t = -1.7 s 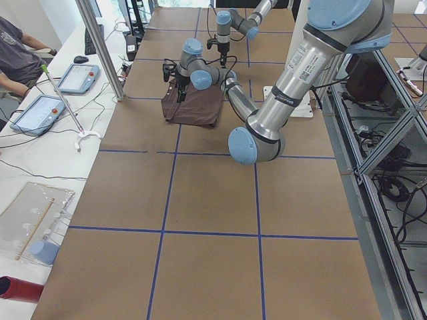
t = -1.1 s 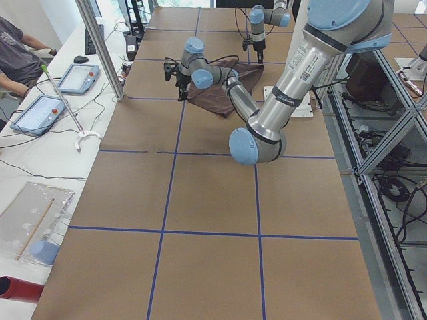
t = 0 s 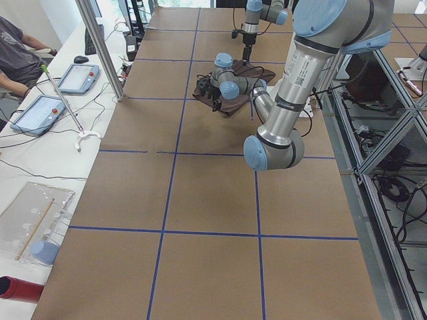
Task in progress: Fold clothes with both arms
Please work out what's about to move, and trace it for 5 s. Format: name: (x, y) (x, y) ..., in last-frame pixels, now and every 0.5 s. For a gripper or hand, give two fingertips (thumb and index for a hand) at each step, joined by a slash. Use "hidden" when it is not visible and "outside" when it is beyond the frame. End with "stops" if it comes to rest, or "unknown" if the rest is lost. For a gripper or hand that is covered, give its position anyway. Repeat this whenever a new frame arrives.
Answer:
dark brown shirt: (232, 87) (233, 87) (233, 87) (231, 88) (224, 90) (214, 94) (204, 97) (197, 100) (195, 101) stops
robot's left gripper: (214, 111)/(209, 99) (231, 114)/(225, 104) (233, 116)/(229, 108) (229, 113)/(229, 113) (211, 114)/(211, 114) (179, 116)/(179, 116) (163, 109)/(163, 109) (156, 109)/(156, 109) (152, 112)/(152, 111) (149, 115)/(148, 104) (163, 109)/(164, 97)
robot's right gripper: (244, 67)/(247, 62) (237, 64)/(241, 61) (237, 64)/(240, 61) (237, 64)/(240, 60) (237, 64)/(241, 60) (237, 63)/(240, 60) (233, 64)/(236, 61) (229, 65)/(232, 62) (229, 66)/(232, 62) (227, 71)/(229, 66) (226, 81)/(226, 73)

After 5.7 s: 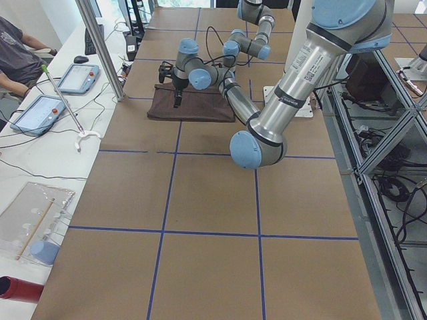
robot's right gripper: (227, 95)/(227, 85) (229, 94)/(228, 82) (229, 92)/(228, 80) (228, 87)/(226, 75) (227, 81)/(225, 69) (224, 81)/(222, 70) (225, 92)/(223, 81) (228, 93)/(225, 81) (228, 91)/(225, 80) (227, 89)/(225, 77) (225, 86)/(223, 74)

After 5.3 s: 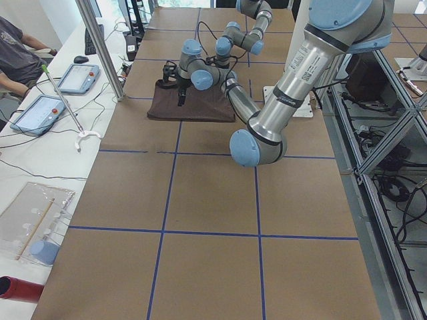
robot's left gripper: (179, 106)/(180, 93) (188, 109)/(187, 96) (223, 118)/(218, 105) (236, 120)/(230, 110) (234, 123)/(228, 113) (234, 123)/(228, 114) (232, 122)/(227, 114) (230, 117)/(230, 116) (232, 112)/(232, 111) stops
robot's right gripper: (225, 81)/(223, 70) (223, 75)/(221, 64) (223, 67)/(221, 58) (222, 65)/(220, 57) (221, 64)/(219, 56) (220, 64)/(219, 55) (219, 63)/(218, 55) (219, 63)/(218, 55) (221, 68)/(223, 60) (221, 81)/(227, 75) (220, 86)/(226, 78)

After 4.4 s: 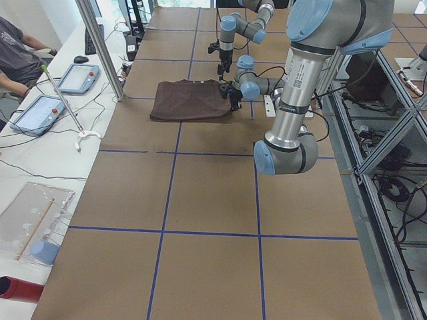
dark brown shirt: (192, 101) (192, 101) (192, 101) (192, 101) (192, 101) (192, 101) (192, 100) (192, 100) (192, 99) (200, 100) (212, 100)
human hand on the left: (30, 90)/(27, 97) (30, 90)/(27, 97) (30, 90)/(27, 97) (30, 90)/(27, 97) (30, 90)/(27, 97) (30, 90)/(27, 97) (30, 90)/(27, 97) (30, 90)/(27, 97) (30, 90)/(27, 97) (35, 84)/(34, 89) (42, 75)/(44, 79)
human hand on the right: (54, 52)/(57, 54) (54, 52)/(57, 54) (54, 52)/(57, 54) (54, 52)/(57, 54) (51, 49)/(55, 51) (44, 42)/(49, 44) (37, 35)/(42, 37) (22, 27)/(26, 27) (1, 21)/(0, 18) (18, 34)/(19, 33) (44, 53)/(46, 54)
robot's left gripper: (232, 111)/(232, 111) (232, 111)/(232, 111) (232, 111)/(232, 111) (231, 111)/(231, 111) (230, 111)/(230, 111) (230, 111)/(230, 111) (230, 111)/(230, 111) (230, 111)/(230, 111) (229, 111)/(229, 110) (237, 105)/(237, 105) (254, 98)/(254, 97)
robot's right gripper: (221, 80)/(227, 74) (220, 85)/(226, 78) (220, 87)/(226, 79) (220, 87)/(226, 80) (221, 89)/(227, 81) (222, 89)/(227, 82) (223, 89)/(226, 85) (224, 87)/(224, 87) (223, 87)/(223, 86) (225, 82)/(226, 82) (233, 74)/(234, 74)

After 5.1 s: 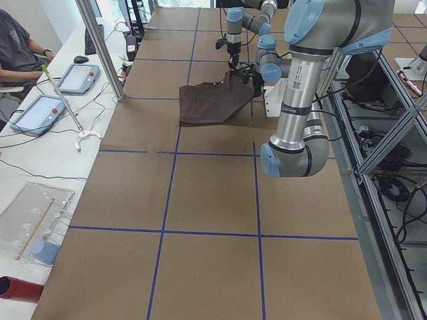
dark brown shirt: (215, 100) (208, 101) (204, 103) (201, 105) stops
human hand on the left: (44, 73)/(46, 76) (50, 52)/(54, 57) (50, 50)/(54, 55) (52, 49)/(56, 53) (53, 48)/(57, 52) (52, 49)/(56, 53) (51, 49)/(56, 53) (51, 49)/(55, 54) stops
robot's left gripper: (255, 97)/(255, 96) (236, 97)/(235, 96) (212, 102)/(212, 101) (204, 104)/(203, 103) (174, 108)/(171, 100) (164, 112)/(159, 99) (171, 109)/(167, 96) (188, 107)/(181, 94) (200, 109)/(191, 97) stops
robot's right gripper: (233, 75)/(233, 74) (220, 74)/(220, 74) (207, 79)/(207, 79) (199, 81)/(200, 81) (176, 82)/(180, 79) (168, 79)/(176, 73) (179, 85)/(186, 77) (182, 81)/(186, 72) (173, 64)/(176, 57) (170, 57)/(173, 50) (171, 56)/(174, 49)

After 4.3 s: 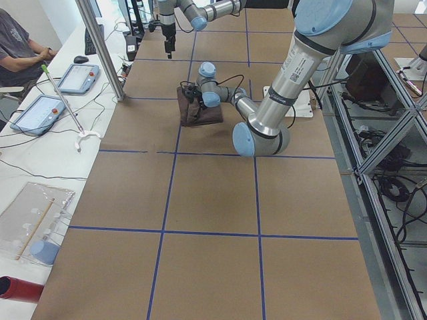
human hand on the left: (49, 50)/(53, 56) (49, 50)/(53, 56) (49, 50)/(53, 56) (49, 50)/(53, 56) (45, 64)/(47, 69) (41, 79)/(41, 83) outside outside outside outside outside
human hand on the right: (53, 52)/(57, 55) (53, 52)/(57, 54) (53, 51)/(57, 53) (53, 51)/(57, 53) (52, 54)/(55, 57) (51, 58)/(53, 61) stops
robot's left gripper: (200, 109)/(191, 98) (200, 107)/(191, 95) (198, 105)/(190, 93) (196, 103)/(188, 91) (192, 101)/(185, 89) (195, 100)/(187, 88) (204, 97)/(195, 86) (204, 96)/(195, 85) (203, 97)/(194, 86) (200, 97)/(192, 86) (196, 96)/(188, 85)

